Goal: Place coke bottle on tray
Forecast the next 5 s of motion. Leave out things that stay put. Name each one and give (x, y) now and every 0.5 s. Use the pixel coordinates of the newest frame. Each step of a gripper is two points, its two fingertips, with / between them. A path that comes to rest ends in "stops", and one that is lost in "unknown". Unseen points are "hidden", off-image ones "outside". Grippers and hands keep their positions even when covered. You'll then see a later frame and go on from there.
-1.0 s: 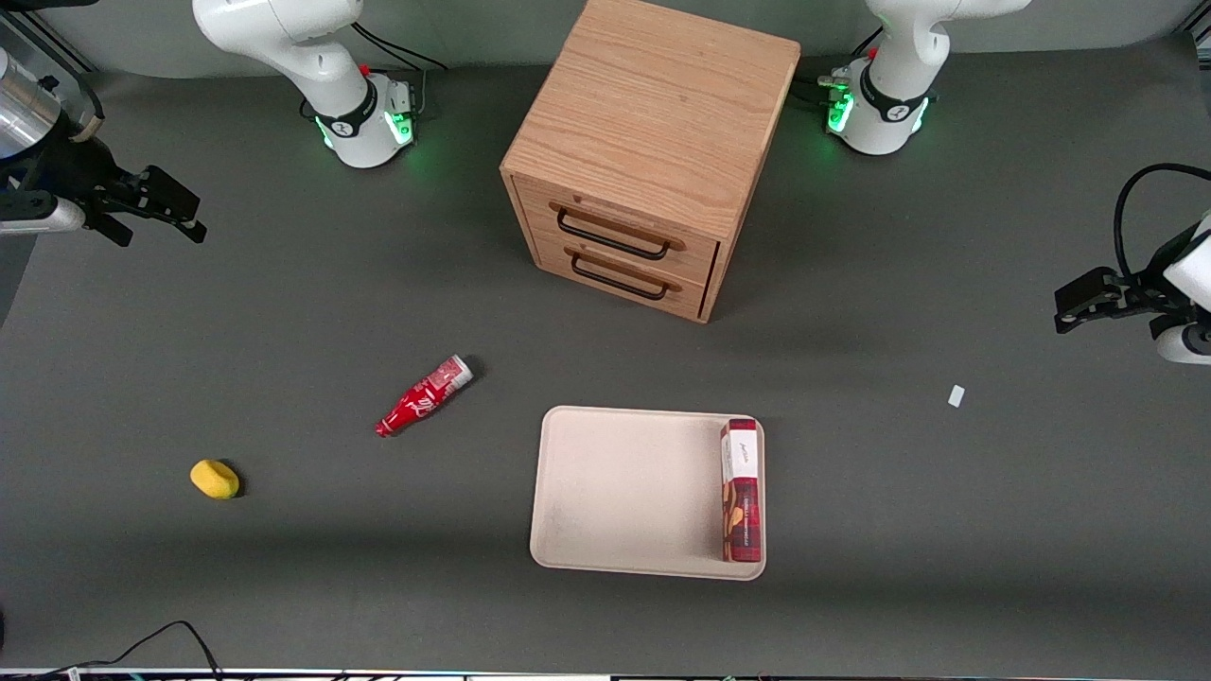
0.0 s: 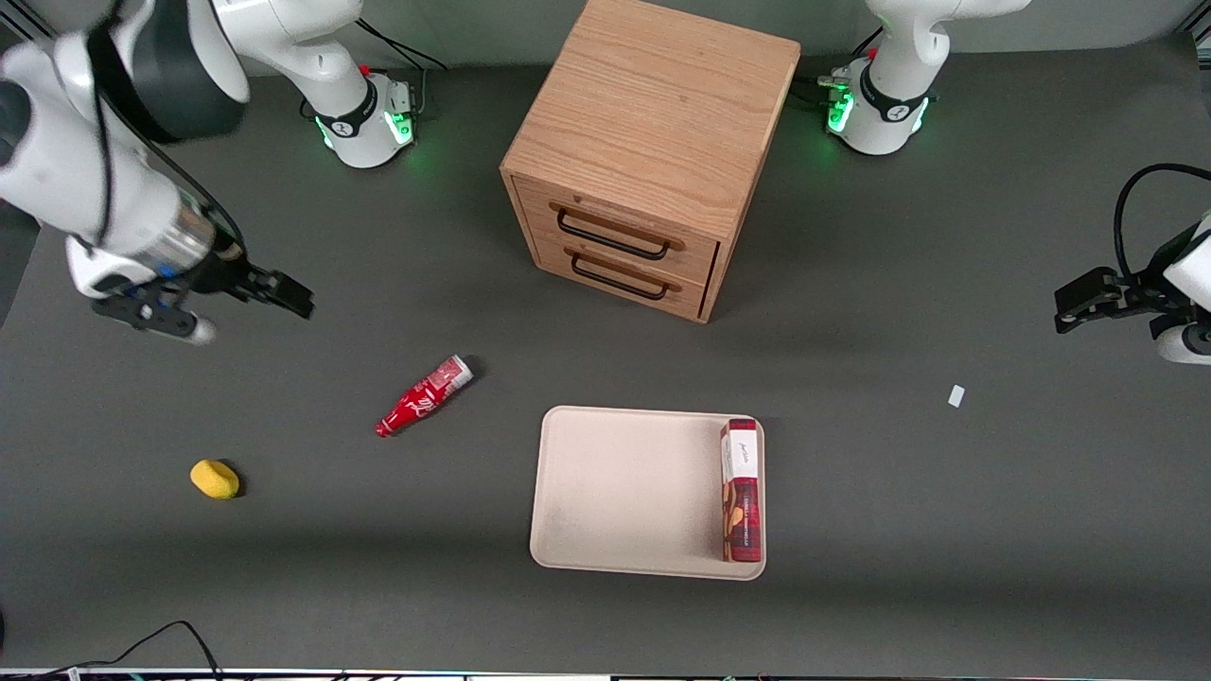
red coke bottle: (426, 395) (426, 395) (426, 395) (426, 395) (426, 395) (426, 404) (448, 425) (496, 453) (544, 481) (564, 490) (566, 487)
left gripper: (307, 316)/(310, 297) (351, 349)/(346, 325) (395, 382)/(381, 354) (439, 414)/(416, 382) (435, 409)/(418, 386) (434, 414)/(418, 394) (459, 431)/(441, 412) (509, 449)/(489, 435) (560, 468)/(536, 459) (581, 474)/(555, 466) (584, 472)/(557, 465)

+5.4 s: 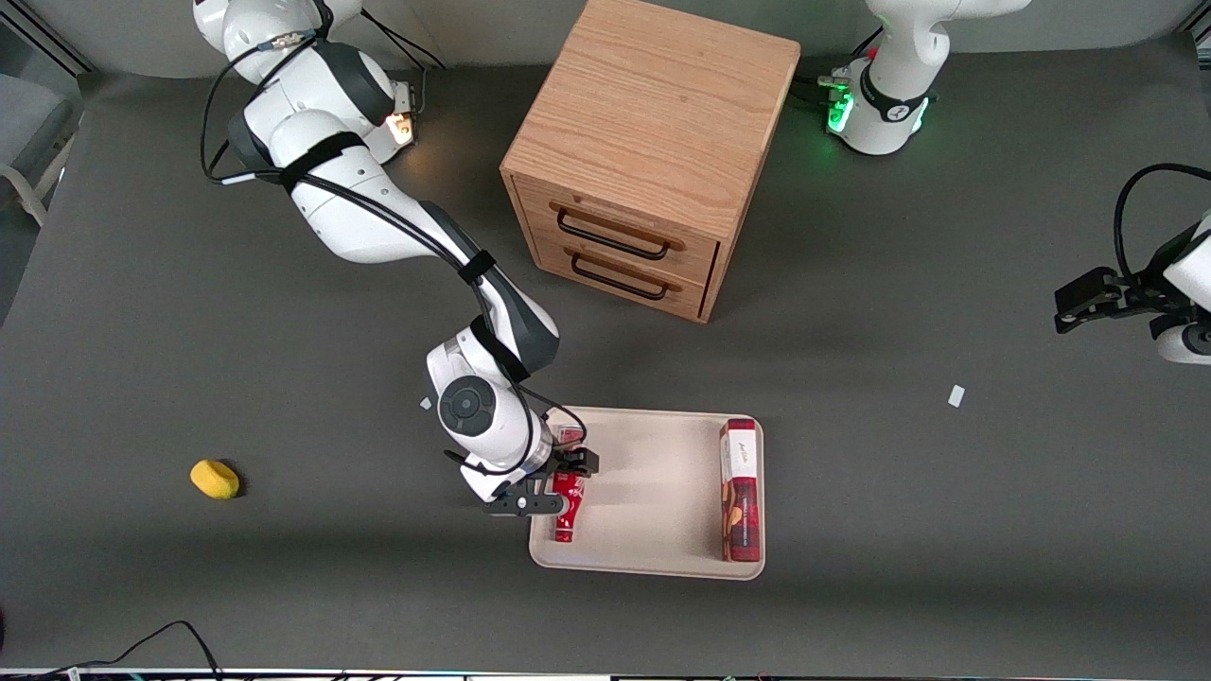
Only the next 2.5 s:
red coke bottle: (568, 484) (586, 484) (604, 485) (626, 486) (647, 487) (664, 488)
left gripper: (587, 471)/(558, 463) (535, 469)/(524, 455) (474, 454)/(478, 434) (379, 388)/(380, 365) (285, 322)/(283, 296) (210, 270)/(206, 242)

